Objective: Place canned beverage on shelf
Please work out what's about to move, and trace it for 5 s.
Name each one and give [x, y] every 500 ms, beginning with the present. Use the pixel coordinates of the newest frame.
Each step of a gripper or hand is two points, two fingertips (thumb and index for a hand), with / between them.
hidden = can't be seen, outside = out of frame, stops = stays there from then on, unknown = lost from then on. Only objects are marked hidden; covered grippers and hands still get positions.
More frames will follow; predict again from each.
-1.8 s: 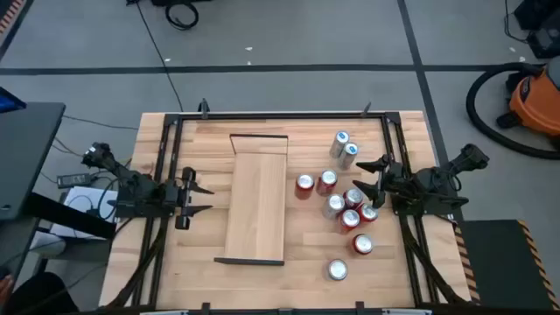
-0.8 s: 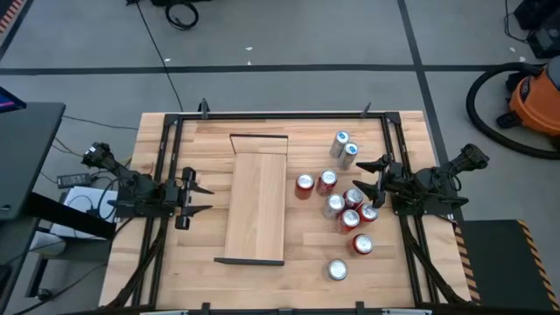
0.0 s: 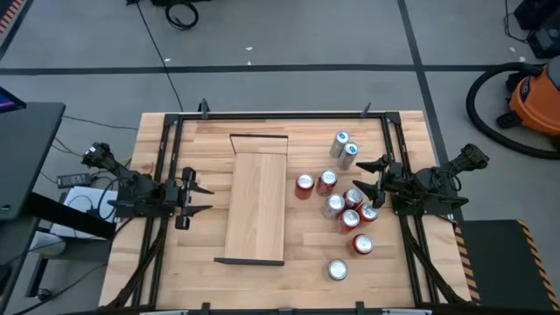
robot's left gripper: [213, 194]/[211, 207] [213, 194]/[211, 207] [213, 194]/[211, 207] [213, 194]/[211, 207] [211, 192]/[210, 205] [204, 183]/[200, 195] [185, 156]/[182, 166] [181, 153]/[181, 165] [191, 161]/[189, 172] stops
robot's right gripper: [352, 180]/[356, 163] [352, 180]/[356, 163] [352, 180]/[356, 163] [352, 180]/[356, 163] [353, 180]/[356, 163] [362, 168]/[364, 152] [358, 164]/[362, 151] [325, 169]/[335, 152] [299, 182]/[306, 162] [299, 190]/[305, 170] [302, 193]/[308, 176]

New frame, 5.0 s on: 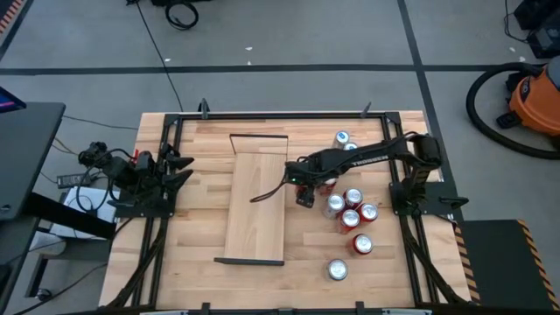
orange-red soda can: [304, 186] [302, 184] [290, 178] [272, 170] [270, 167] [270, 165] stops
robot's left gripper: [193, 160]/[192, 171] [193, 160]/[192, 171] [192, 158]/[191, 170] [188, 148]/[190, 159] [182, 142]/[185, 154] stops
robot's right gripper: [302, 193]/[308, 176] [301, 189]/[305, 172] [287, 179]/[285, 160] [271, 177]/[265, 160] [275, 174]/[267, 157] [274, 169]/[265, 153] [274, 170]/[265, 152] [275, 165]/[265, 145] [283, 161]/[276, 139] [285, 172]/[285, 152] [277, 171]/[278, 153]

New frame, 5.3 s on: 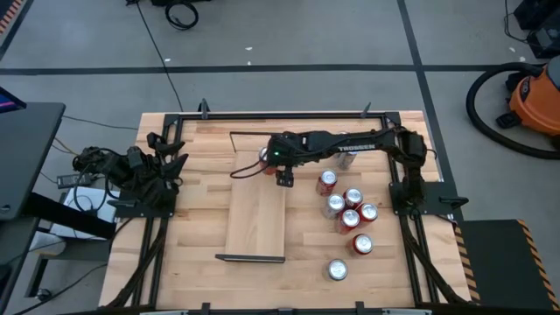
orange-red soda can: [268, 162] [265, 158] [259, 157] [252, 161] [251, 161] [250, 160] stops
robot's right gripper: [276, 172]/[279, 154] [274, 165]/[275, 149] [267, 162]/[267, 147] [260, 165]/[258, 150] [263, 169]/[265, 153] [258, 182]/[260, 167] [258, 168]/[260, 153] [254, 160]/[258, 145] [258, 171]/[260, 155] [292, 179]/[293, 162] [313, 186]/[312, 164]

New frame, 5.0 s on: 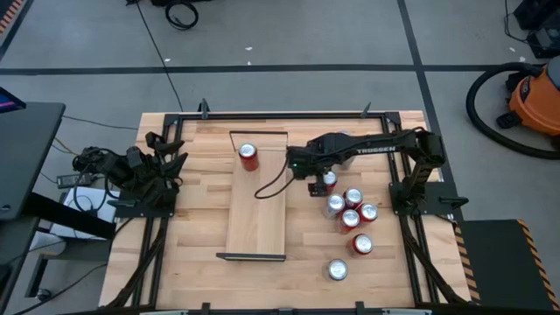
red soda can: [326, 183] [327, 183] [329, 181] [330, 180] [329, 179] [325, 172] stops
robot's right gripper: [313, 186]/[312, 164] [323, 189]/[322, 168] [325, 182]/[325, 161] [334, 183]/[336, 161] [329, 184]/[330, 162] [320, 170]/[331, 158] [316, 170]/[328, 157] [317, 172]/[320, 152] [324, 173]/[317, 153] [325, 175]/[318, 156] [322, 173]/[322, 157]

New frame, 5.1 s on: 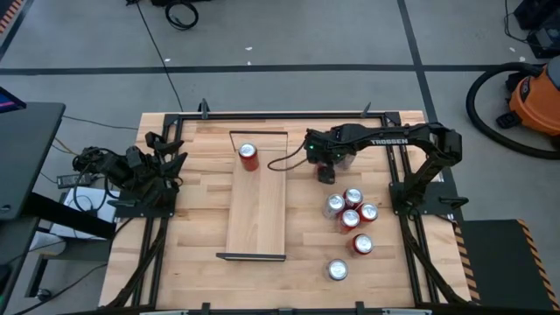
red soda can: [322, 170] [321, 170] [320, 170] [318, 173] [311, 174] [292, 179] [268, 182] [253, 181] [250, 177] stops
robot's right gripper: [320, 173]/[323, 156] [314, 169]/[327, 156] [315, 174]/[325, 159] [317, 177]/[323, 160] [315, 179]/[320, 164] [295, 181]/[299, 164] [268, 189]/[268, 170] [254, 186]/[253, 167] [254, 184]/[253, 166] stops

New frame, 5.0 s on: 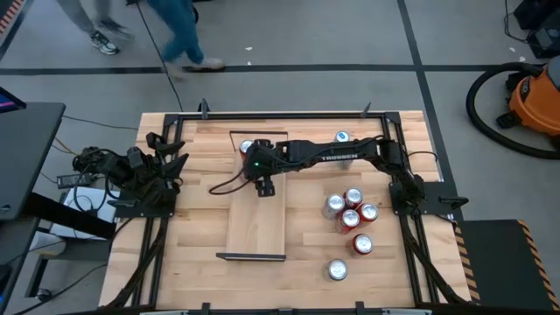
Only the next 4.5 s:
human hand on the right: outside outside outside [263, 22]/[260, 28] [280, 21]/[276, 26] [368, 45]/[362, 51] [451, 70]/[443, 75] [512, 96]/[502, 100] outside outside
robot's left gripper: [185, 143]/[188, 154] [185, 143]/[188, 154] [185, 143]/[188, 154] [185, 143]/[188, 154] [185, 143]/[188, 155] [185, 143]/[188, 155] [179, 131]/[187, 140] stops
robot's right gripper: [252, 180]/[251, 162] [255, 185]/[252, 167] [255, 186]/[252, 166] [255, 188]/[251, 167] [250, 183]/[246, 160] [270, 191]/[269, 167] [265, 195]/[267, 174] [264, 190]/[269, 171] [259, 183]/[266, 165] [257, 180]/[265, 162]

